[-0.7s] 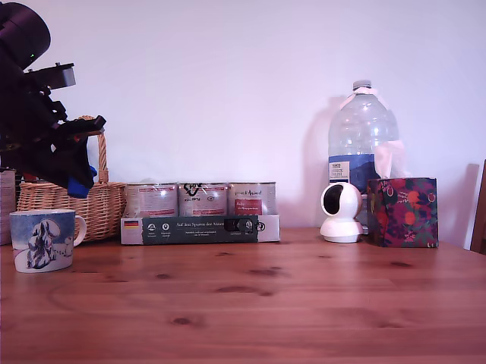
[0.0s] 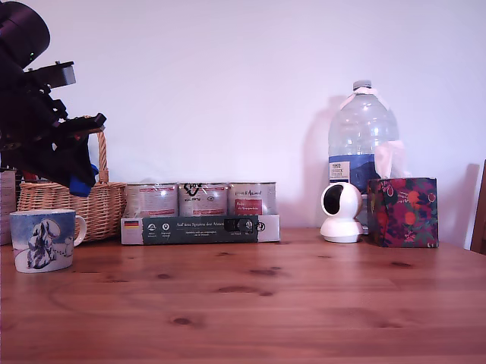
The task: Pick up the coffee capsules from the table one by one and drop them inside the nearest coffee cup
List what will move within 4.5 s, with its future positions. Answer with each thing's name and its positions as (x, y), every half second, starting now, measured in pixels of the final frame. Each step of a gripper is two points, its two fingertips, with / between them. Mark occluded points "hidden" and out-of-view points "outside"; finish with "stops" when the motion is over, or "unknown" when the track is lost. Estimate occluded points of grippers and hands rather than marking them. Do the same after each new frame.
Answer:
blue coffee capsule: (82, 180) (60, 176) (43, 172) (35, 165) (35, 176) (37, 186) hidden hidden hidden hidden
gripper: (75, 187)/(90, 185) (43, 180)/(59, 178) (28, 189)/(45, 186) (21, 175)/(38, 173) (23, 193)/(40, 191) (26, 196)/(42, 194) (29, 191)/(50, 189) (41, 172)/(62, 169) (48, 107)/(49, 107) (3, 66)/(4, 66)

